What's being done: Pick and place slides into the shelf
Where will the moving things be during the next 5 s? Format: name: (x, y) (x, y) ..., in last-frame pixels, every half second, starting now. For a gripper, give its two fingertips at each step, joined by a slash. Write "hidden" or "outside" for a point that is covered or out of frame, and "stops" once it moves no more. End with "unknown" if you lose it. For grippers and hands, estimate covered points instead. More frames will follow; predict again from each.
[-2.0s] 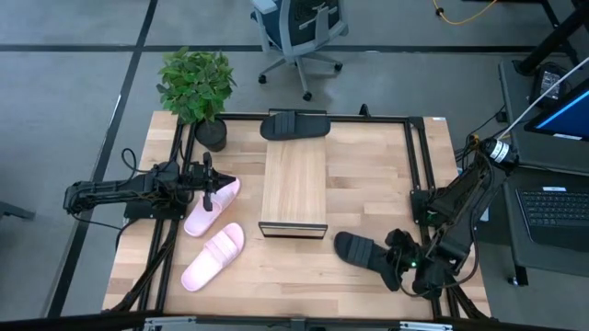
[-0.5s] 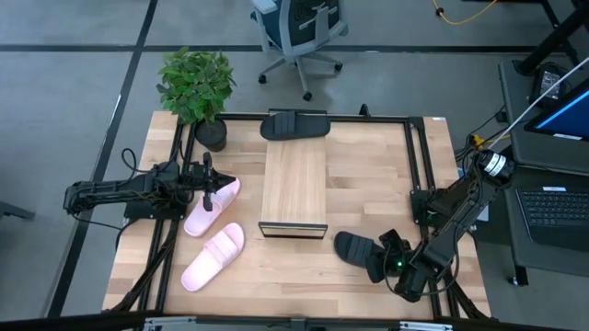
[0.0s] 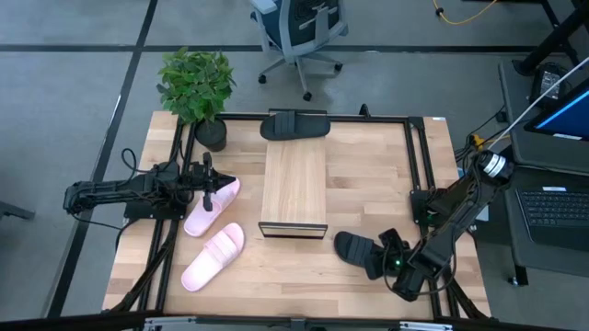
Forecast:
black slide sandal: (365, 254) (365, 254) (360, 252) (355, 253) (347, 257) (338, 257) (329, 242) (313, 217) (301, 183) (300, 153) (296, 156)
robot's right gripper: (366, 259)/(372, 256) (363, 259)/(368, 256) (361, 253)/(361, 252) (356, 259)/(356, 259) (350, 271)/(351, 271) (341, 273)/(341, 273) (338, 253)/(338, 252) (321, 233)/(321, 232) (304, 192)/(304, 192) (301, 158)/(301, 157) (300, 163)/(300, 163)

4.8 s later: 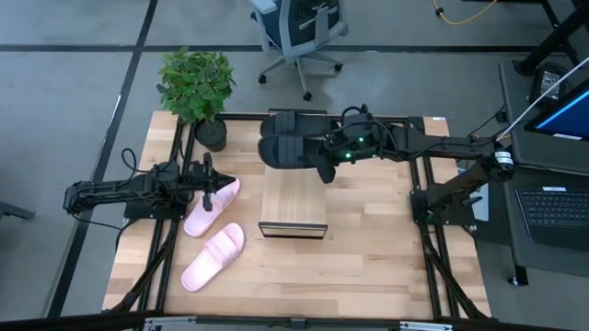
black slide sandal: (296, 152) (296, 163) (296, 156) (296, 149) (296, 145) (294, 146) (292, 148) (291, 151) (290, 154) (289, 159) (290, 162)
robot's right gripper: (299, 159)/(300, 158) (297, 169)/(297, 169) (292, 164)/(292, 164) (294, 157)/(294, 157) (295, 153)/(295, 153) (292, 153)/(292, 153) (290, 154)/(290, 154) stops

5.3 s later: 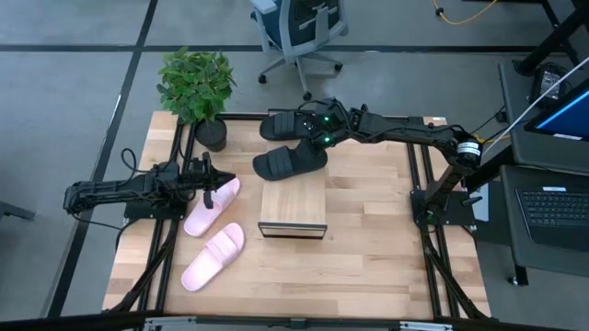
black slide sandal: (290, 162) (290, 162) (290, 162) (291, 159) (292, 155) (293, 151) (297, 145) stops
robot's right gripper: (290, 156)/(292, 154) (287, 159)/(289, 157) (285, 163)/(288, 161) (285, 160)/(286, 160) (285, 157)/(286, 157) (288, 148)/(288, 148) (294, 140)/(294, 140) (294, 144)/(294, 144) stops

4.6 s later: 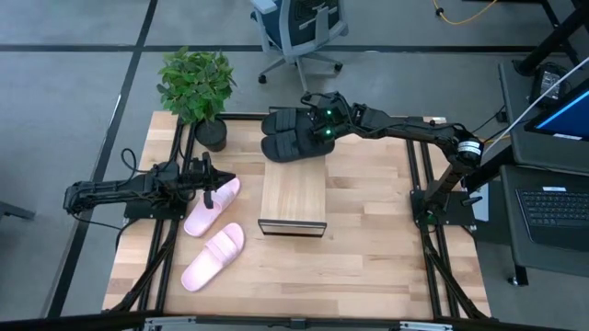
robot's left gripper: (236, 176)/(236, 176) (236, 176)/(236, 176) (236, 176)/(236, 176) (236, 176)/(236, 176) (236, 176)/(236, 176) (235, 171)/(235, 171) (235, 171)/(235, 171) (235, 174)/(235, 174) (233, 175)/(233, 175) (233, 178)/(233, 178) (222, 162)/(222, 162)
robot's right gripper: (292, 146)/(294, 145) (289, 145)/(292, 144) (288, 144)/(292, 143) (289, 148)/(292, 147) (293, 143)/(293, 143) (292, 163)/(292, 163) (293, 176)/(293, 176) (289, 182)/(289, 182) (299, 174)/(299, 174) (311, 179)/(311, 179) (318, 175)/(318, 174)

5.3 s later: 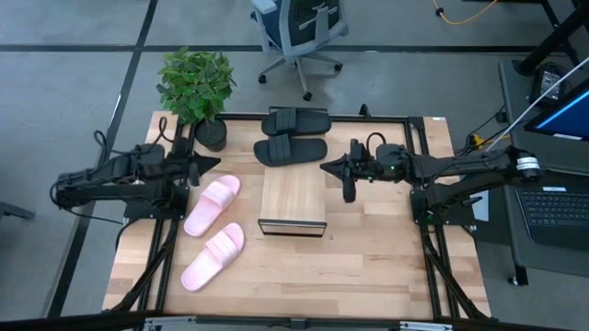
robot's left gripper: (221, 160)/(221, 160) (220, 160)/(220, 160) (232, 181)/(232, 181) (231, 199)/(231, 199) (216, 207)/(216, 207) (222, 208)/(222, 208) (221, 215)/(221, 215) (221, 215)/(221, 215) (221, 213)/(225, 216) (219, 208)/(225, 211) (223, 204)/(228, 207)
robot's right gripper: (320, 167)/(320, 167) (334, 172)/(334, 171) (337, 172)/(337, 172) (337, 170)/(338, 170) (338, 169)/(338, 168) (338, 170)/(338, 170) (338, 170)/(338, 170) stops

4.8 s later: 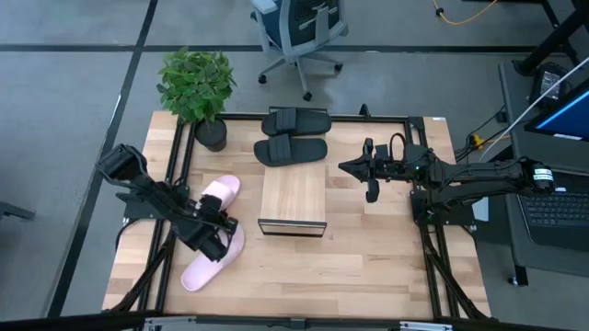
pink slide sandal: (212, 205) (214, 205) (214, 206) (217, 193) (218, 179) (237, 175) (260, 174) (271, 177) (287, 179) (291, 182) (294, 179)
robot's left gripper: (220, 206)/(226, 208) (228, 204)/(230, 205) (229, 205)/(229, 206) (231, 195)/(231, 195) (230, 182)/(230, 182) (236, 177)/(237, 178) (264, 184)/(264, 184) (271, 187)/(271, 188) (287, 195)/(287, 195) (290, 195)/(290, 195) (295, 195)/(295, 195)
robot's right gripper: (339, 166)/(339, 165) (339, 165)/(339, 165) (339, 165)/(339, 165) (339, 165)/(339, 165) (339, 165)/(339, 165) (342, 160)/(342, 160) (340, 166)/(340, 166) (346, 177)/(346, 177) (356, 176)/(356, 175) stops

